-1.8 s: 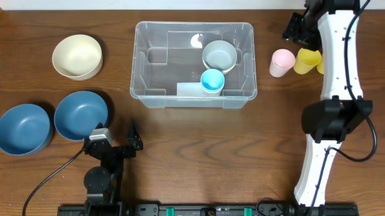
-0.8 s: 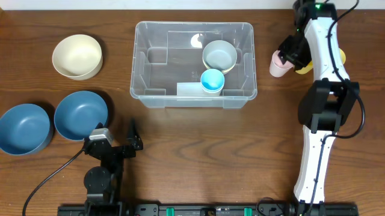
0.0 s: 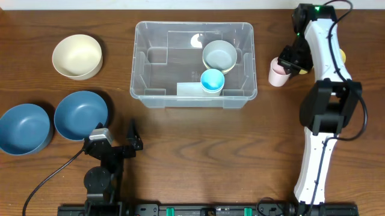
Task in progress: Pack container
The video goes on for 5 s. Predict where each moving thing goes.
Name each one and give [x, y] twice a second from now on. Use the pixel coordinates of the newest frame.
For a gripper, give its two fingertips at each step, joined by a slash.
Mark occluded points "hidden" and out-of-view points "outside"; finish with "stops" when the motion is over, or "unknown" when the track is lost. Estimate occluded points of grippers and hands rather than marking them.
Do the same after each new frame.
pink cup: [279, 72] [246, 62] [224, 64] [209, 75] [212, 79] stops
yellow cup: [331, 61] [331, 61] [331, 61] [331, 61] [331, 61] [331, 61] [331, 61] [331, 61] [331, 63] [314, 42] [240, 53]
robot's right gripper: [289, 77]/[289, 77] [269, 57]/[269, 57] [223, 71]/[223, 71] [216, 75]/[223, 75] [219, 71]/[238, 71] [302, 43]/[319, 52] [336, 45]/[350, 56] [335, 67]/[341, 73] [338, 74]/[338, 74] [335, 46]/[335, 46] [224, 58]/[224, 58]

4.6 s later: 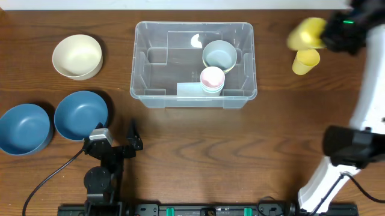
yellow cup: [308, 34] [223, 58] [208, 69] [211, 77] stops
yellow cup: [306, 61] [306, 61] [306, 61] [306, 61] [306, 61] [306, 61] [303, 62] [295, 58] [259, 52] [213, 58] [210, 66]
robot's right gripper: [308, 42]/[308, 42] [220, 61]/[220, 61] [219, 71]/[219, 71] [215, 72]/[235, 71] [284, 38]/[305, 45] [311, 46]/[327, 56] [306, 63]/[312, 67] [307, 74]/[307, 74] [264, 45]/[264, 45] [218, 60]/[218, 60] [219, 66]/[219, 66]

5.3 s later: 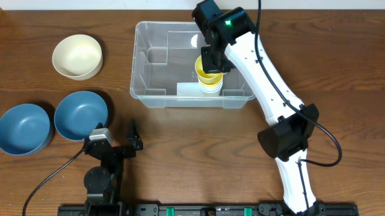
robot's left gripper: [102, 123]/[132, 120] [102, 123]/[132, 120] [102, 123]/[132, 120] [102, 123]/[132, 120] [106, 122]/[136, 121] [115, 124]/[145, 126] [89, 116]/[126, 111] [79, 96]/[116, 91] [94, 101]/[122, 94] [93, 105]/[112, 94] [106, 107]/[109, 105]
robot's right gripper: [219, 69]/[219, 69] [212, 70]/[236, 69] [261, 40]/[295, 49] [335, 39]/[366, 59] [343, 40]/[373, 61] stops

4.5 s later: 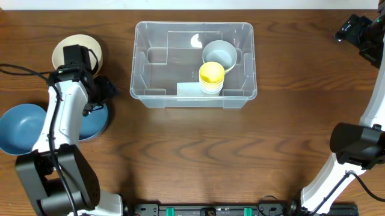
blue bowl: [81, 115] [83, 117] [85, 122] [83, 112] [103, 71] [141, 47] [159, 49] [167, 61] [177, 67] stops
robot's left gripper: [93, 105]/[112, 94] [106, 107]/[109, 105] [107, 109]/[108, 109] [102, 94]/[103, 94] [124, 53]/[124, 53] [178, 53]/[178, 53] [181, 56]/[182, 56] [189, 68]/[190, 69] [187, 67]/[193, 70] [181, 67]/[188, 71] [98, 27]/[130, 29]

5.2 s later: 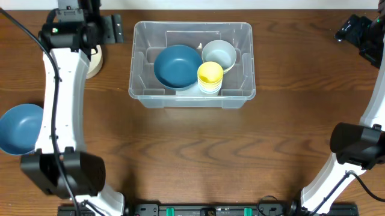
cream bowl: [78, 57] [78, 57] [77, 66] [85, 71] [125, 55] [162, 44] [170, 59] [176, 65] stops
robot's left gripper: [84, 28]/[116, 28] [83, 55]/[108, 53] [100, 65]/[104, 64] [100, 67]/[100, 66] [104, 23]/[105, 22] [195, 46]/[196, 47] [196, 61]/[197, 62] [190, 58]/[198, 62] [122, 37]/[141, 39] [38, 89]/[55, 78] [50, 125]/[64, 112]

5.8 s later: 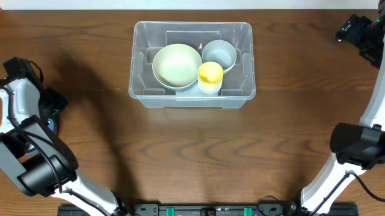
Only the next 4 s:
blue bowl: [29, 130] [43, 110] [58, 86] [101, 57] [162, 42] [173, 56] [177, 65] stops
robot's left gripper: [51, 120]/[62, 110] [60, 119]/[61, 118] [75, 95]/[75, 95] [134, 43]/[135, 43] [193, 54]/[194, 55] [195, 64]/[196, 65] [184, 59]/[199, 66] [125, 39]/[161, 45] [57, 76]/[112, 82]

